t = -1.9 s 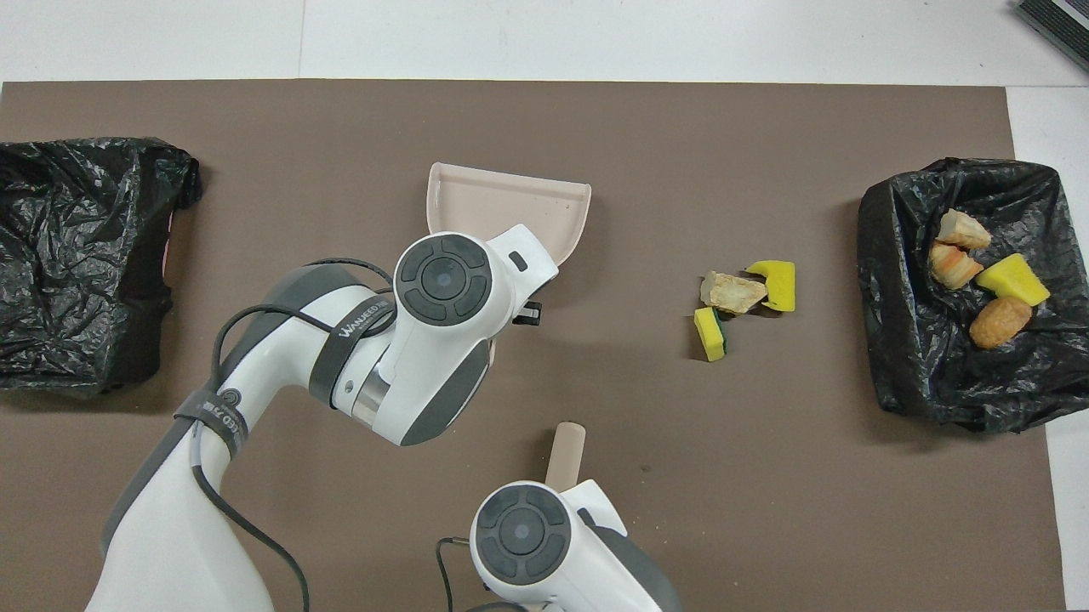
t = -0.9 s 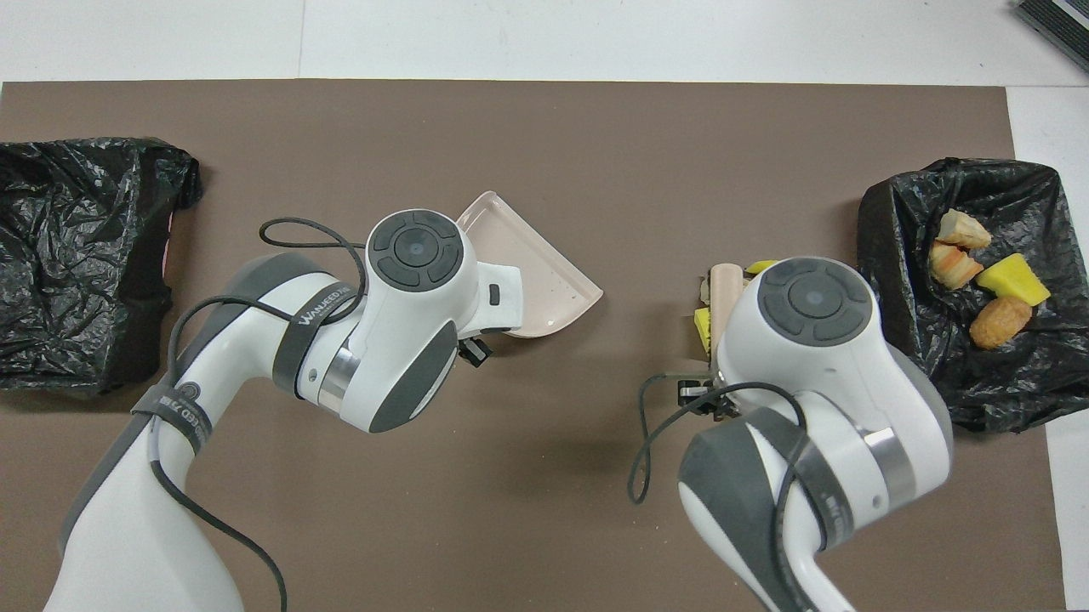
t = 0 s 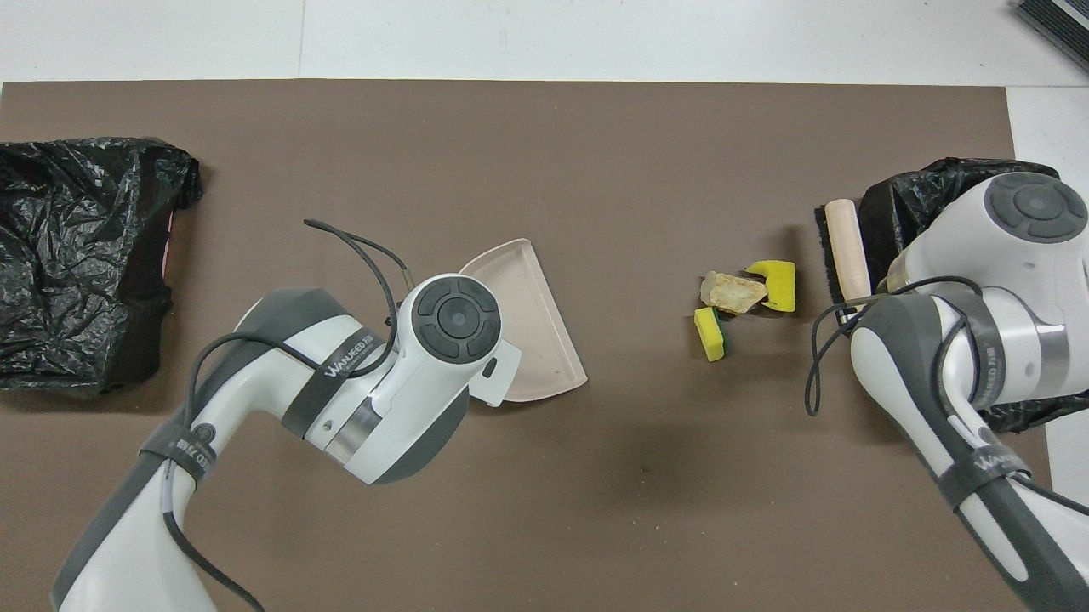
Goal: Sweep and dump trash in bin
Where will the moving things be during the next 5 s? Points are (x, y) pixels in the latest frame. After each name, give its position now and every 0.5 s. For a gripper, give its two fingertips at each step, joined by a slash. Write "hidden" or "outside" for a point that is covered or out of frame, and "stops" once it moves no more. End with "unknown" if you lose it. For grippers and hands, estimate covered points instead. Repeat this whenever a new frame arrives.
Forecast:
beige dustpan: (505, 332) (504, 339) (502, 353) (501, 369) (498, 376) (495, 373) (492, 367) (484, 358) (443, 328) (336, 288) (180, 256)
beige hand brush: (856, 303) (827, 327) (750, 336) (656, 355) (578, 377) (570, 379) (607, 376) (634, 381) (638, 395) (598, 432) (542, 476)
yellow sponge piece: (774, 284) (773, 284) (701, 292) (613, 312) (535, 334) (522, 334) (536, 329) (529, 323) (495, 298) (398, 263) (244, 230)
yellow and green sponge piece: (710, 333) (710, 333) (686, 349) (631, 366) (560, 390) (540, 395) (550, 396) (543, 390) (506, 369) (404, 338) (255, 307)
bread chunk: (732, 292) (732, 292) (668, 312) (585, 342) (517, 373) (501, 376) (503, 371) (497, 363) (460, 336) (356, 299) (201, 269)
robot's left gripper: (422, 366)/(415, 346) (420, 377)/(413, 356) (416, 391)/(410, 370) (415, 406)/(409, 385) (415, 412)/(410, 391) (414, 408)/(408, 387) (407, 402)/(401, 382) (407, 398)/(401, 378) (360, 352)/(356, 330) (234, 304)/(233, 280) (64, 281)/(60, 255)
robot's right gripper: (874, 330)/(855, 333) (847, 359)/(830, 362) (764, 364)/(748, 368) (666, 387)/(650, 390) (581, 417)/(565, 419) (577, 423)/(560, 425) (633, 422)/(614, 424) (658, 423)/(640, 426) (668, 432)/(650, 437) (615, 470)/(597, 473) (556, 520)/(538, 522)

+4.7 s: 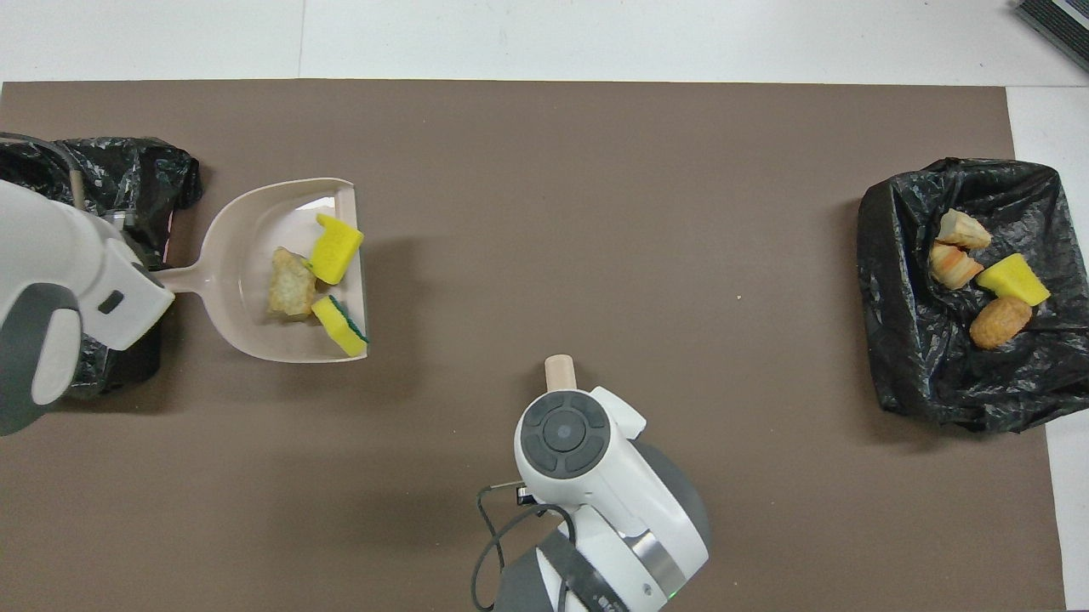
beige dustpan: (271, 272) (98, 241) (4, 235) (0, 232) hidden hidden (40, 215) (239, 218) (394, 225) (453, 244) (491, 244)
beige hand brush: (570, 456) (518, 494) (512, 506) hidden (512, 507) stops
yellow sponge piece: (335, 248) (161, 213) (32, 209) (18, 204) (33, 205) (22, 209) hidden hidden (22, 209) stops
yellow and green sponge piece: (340, 325) (179, 291) (47, 287) (56, 273) (68, 281) (89, 274) hidden hidden hidden (89, 274) (89, 274)
bread chunk: (291, 284) (120, 256) (6, 253) (0, 255) (38, 256) (39, 258) hidden hidden (39, 258) stops
robot's left gripper: (159, 292)/(157, 268) outside outside outside outside outside outside (133, 268)/(116, 247) (366, 305)/(345, 296) (452, 320)/(430, 317) (508, 308)/(487, 308)
robot's right gripper: (585, 495)/(567, 497) (526, 537)/(508, 538) (536, 557)/(506, 558) (558, 535)/(489, 535) (598, 468)/(523, 465) (674, 381)/(598, 385) (821, 310)/(744, 324) (955, 277)/(875, 296) (1040, 298)/(956, 313) (1065, 302)/(975, 311) (1051, 299)/(962, 313)

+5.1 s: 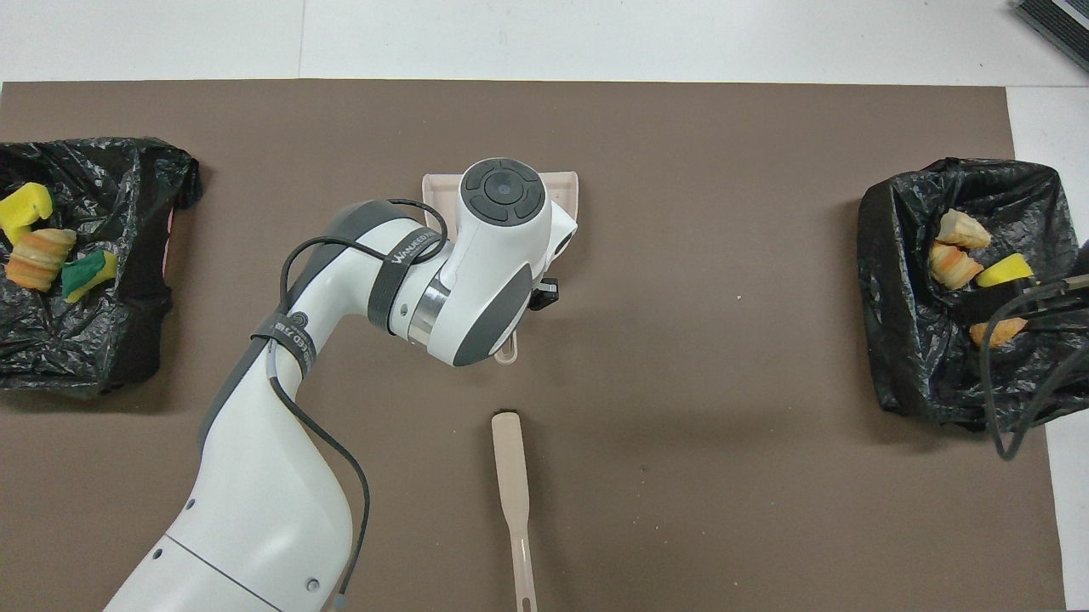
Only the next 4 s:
robot's left gripper: (515, 308)/(494, 309) (526, 306)/(497, 307) (519, 284)/(462, 283) (391, 258)/(308, 250) (208, 268)/(106, 257) (76, 308)/outside (2, 298)/outside (17, 280)/outside (27, 292)/outside

